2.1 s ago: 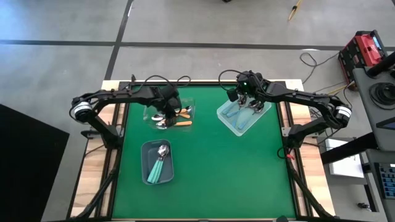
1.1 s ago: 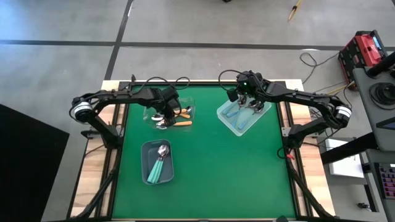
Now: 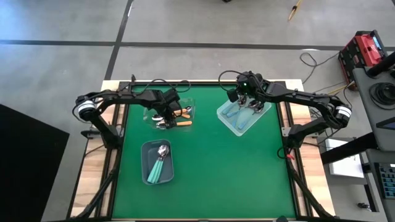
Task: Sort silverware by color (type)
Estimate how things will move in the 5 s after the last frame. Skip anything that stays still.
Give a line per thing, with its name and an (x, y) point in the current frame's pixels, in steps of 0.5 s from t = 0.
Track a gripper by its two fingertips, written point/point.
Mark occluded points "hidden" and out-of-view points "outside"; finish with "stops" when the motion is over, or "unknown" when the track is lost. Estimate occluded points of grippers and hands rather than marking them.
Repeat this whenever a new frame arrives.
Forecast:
robot's left gripper: (172, 115)/(174, 119) (172, 114)/(174, 118) (173, 117)/(174, 121) (175, 116)/(176, 120) (175, 116)/(176, 119) (176, 117)/(176, 117) (176, 116)/(177, 118) (177, 115)/(178, 119) (179, 114)/(180, 118) (180, 114)/(180, 118) (182, 111)/(183, 116)

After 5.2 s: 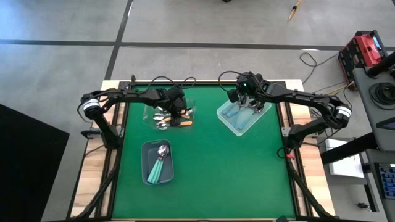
robot's left gripper: (181, 112)/(182, 117) (183, 112)/(183, 116) (186, 109)/(186, 114) (188, 109)/(188, 114) (188, 110)/(188, 115) (186, 110)/(187, 114) (185, 111)/(185, 115) (177, 112)/(178, 116) (170, 117)/(170, 121) stops

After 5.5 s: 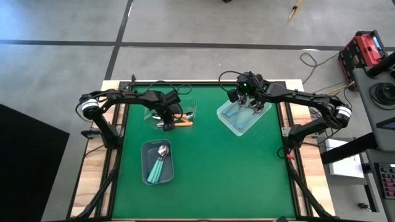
orange-handled spoon: (177, 118) (177, 116) (177, 113) (177, 110) (174, 110) stops
robot's left gripper: (172, 120)/(172, 121) (172, 118)/(172, 119) (173, 116)/(173, 117) (173, 112)/(173, 114) (169, 109)/(169, 110) (167, 107)/(167, 108) (168, 105)/(168, 107) (167, 104)/(168, 107) (170, 100)/(171, 103) (168, 103)/(169, 106) (157, 103)/(158, 106)
robot's right gripper: (237, 85)/(237, 85) (237, 85)/(237, 85) (237, 85)/(237, 85) (237, 85)/(237, 85) (237, 85)/(237, 85) (237, 85)/(237, 85) (237, 85)/(237, 85) (237, 85)/(237, 85) (236, 85)/(236, 85) (218, 96)/(218, 96) (219, 98)/(219, 98)

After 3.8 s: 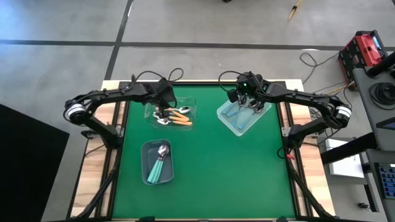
robot's left gripper: (168, 102)/(168, 105) (172, 102)/(173, 105) (160, 104)/(161, 107) (153, 104)/(154, 107) (149, 103)/(150, 106) (148, 103)/(149, 106) (145, 98)/(147, 101) stops
robot's right gripper: (237, 85)/(237, 85) (227, 88)/(227, 88) (218, 98)/(218, 98) (224, 99)/(224, 98) (234, 91)/(234, 91) (242, 87)/(242, 86) (248, 99)/(248, 99) (245, 97)/(245, 97) (246, 98)/(247, 98) (244, 103)/(244, 103) (245, 105)/(245, 105)

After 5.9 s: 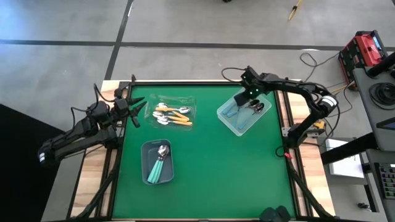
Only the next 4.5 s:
robot's right gripper: (243, 99)/(246, 97) (241, 100)/(246, 97) (241, 101)/(246, 98) (240, 101)/(245, 99) (240, 101)/(244, 100) (241, 100)/(242, 99) (241, 98)/(241, 98) (241, 92)/(242, 92) (243, 89)/(243, 89) (247, 92)/(247, 92)

